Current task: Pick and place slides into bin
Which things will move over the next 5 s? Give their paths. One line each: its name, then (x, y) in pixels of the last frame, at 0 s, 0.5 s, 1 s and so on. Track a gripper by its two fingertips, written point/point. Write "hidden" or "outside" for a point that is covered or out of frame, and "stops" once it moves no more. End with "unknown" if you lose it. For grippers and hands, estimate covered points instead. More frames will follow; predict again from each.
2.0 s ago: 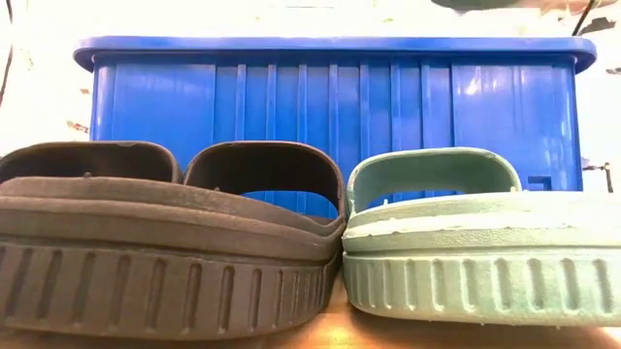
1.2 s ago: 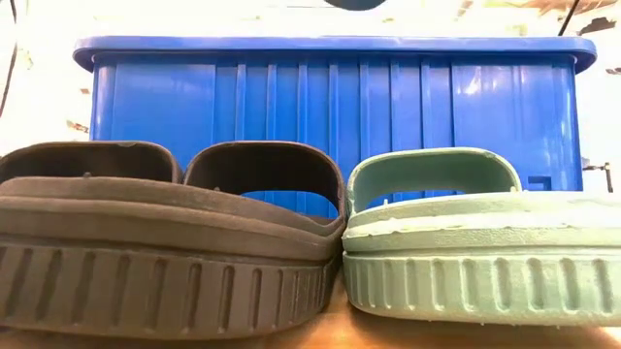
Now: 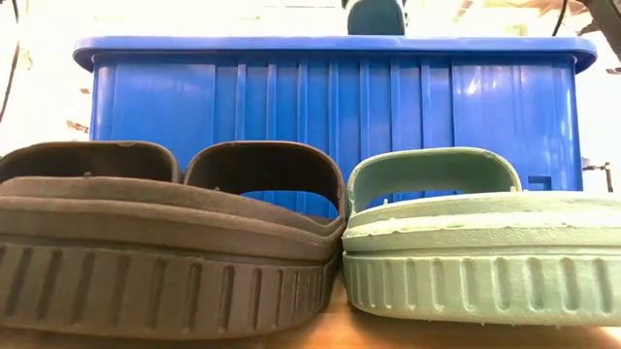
right gripper: (373, 47)/(380, 47) (382, 81)/(390, 81) (386, 106)/(394, 106) (393, 131)/(401, 131) (400, 147)/(408, 147) (404, 153)/(411, 153) (400, 153)/(419, 153) (400, 141)/(422, 141) (406, 113)/(431, 113) (420, 61)/(452, 63) outside

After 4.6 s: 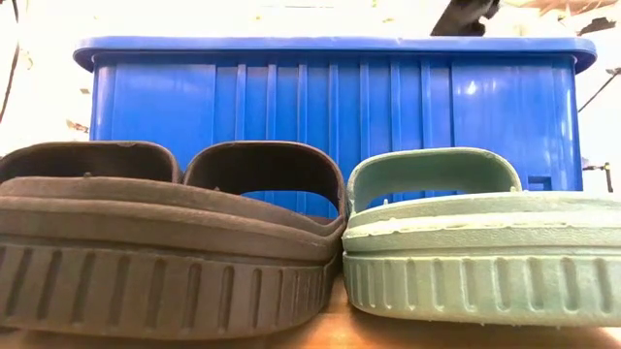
light green slide sandal: (483, 240) (483, 240) (483, 240) (483, 240) (483, 240) (485, 229) (487, 214) (501, 151) (463, 75) (357, 1) hidden
right gripper: (423, 50)/(456, 52) outside outside outside (460, 111)/(470, 85) (451, 131)/(455, 112) (441, 156)/(436, 145) (446, 133)/(441, 125) outside outside outside

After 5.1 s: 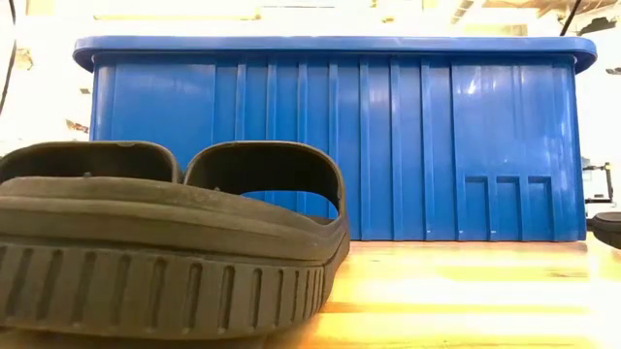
right gripper: outside outside outside (371, 74)/(378, 74) (364, 114)/(372, 114) (361, 138)/(369, 138) (363, 148)/(371, 148) (363, 149)/(371, 149) (365, 153)/(374, 153) (363, 155)/(380, 155) (361, 147)/(383, 147)

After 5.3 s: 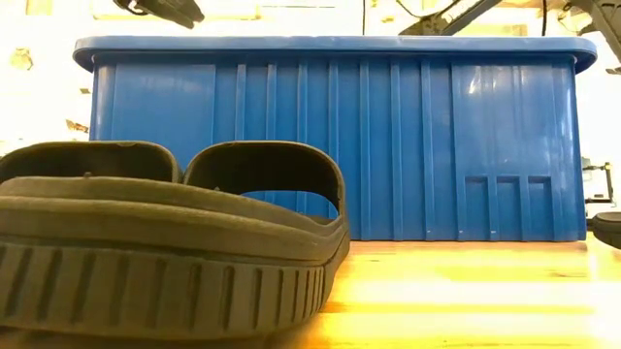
black slide sandal: (68, 218) (68, 218) (68, 218) (68, 218) (68, 218) (71, 214) (68, 186) (70, 103) (115, 29) hidden hidden
left gripper: (191, 26)/(202, 19) (147, 24)/(175, 18) (136, 24)/(160, 15) (70, 61)/(120, 75) (90, 127)/(131, 127) (104, 161)/(128, 149) (109, 155)/(119, 138) (97, 102)/(107, 89) outside outside outside
right gripper: (361, 136)/(384, 136) (377, 81)/(404, 83) outside outside outside outside outside outside outside outside outside

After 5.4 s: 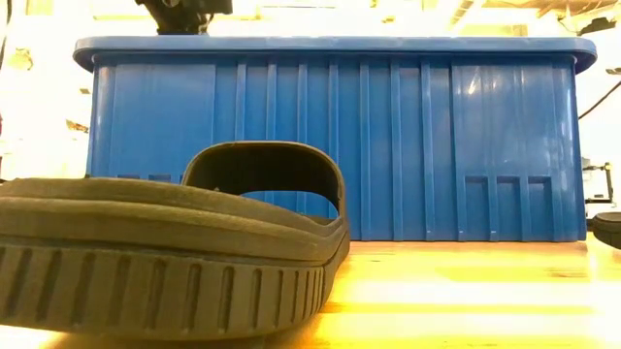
left gripper: (189, 85)/(197, 81) (200, 95)/(208, 90) (210, 104)/(219, 99) (218, 111)/(228, 107) (213, 112)/(233, 107) (210, 112)/(237, 105) (196, 94)/(227, 88) outside outside (153, 25)/(191, 39) (213, 127)/(245, 127)

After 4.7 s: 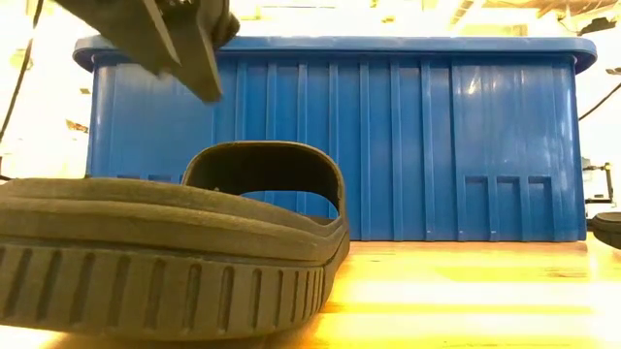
black slide sandal: (175, 244) (175, 244) (180, 204) (180, 99) (299, 10) hidden hidden hidden hidden hidden hidden
left gripper: (167, 74)/(214, 100) (244, 162)/(266, 145) (262, 149)/(271, 141) (247, 105)/(257, 97) outside outside outside (262, 82)/(270, 79) (262, 102)/(270, 98) (262, 112)/(272, 108) (257, 115)/(275, 108)

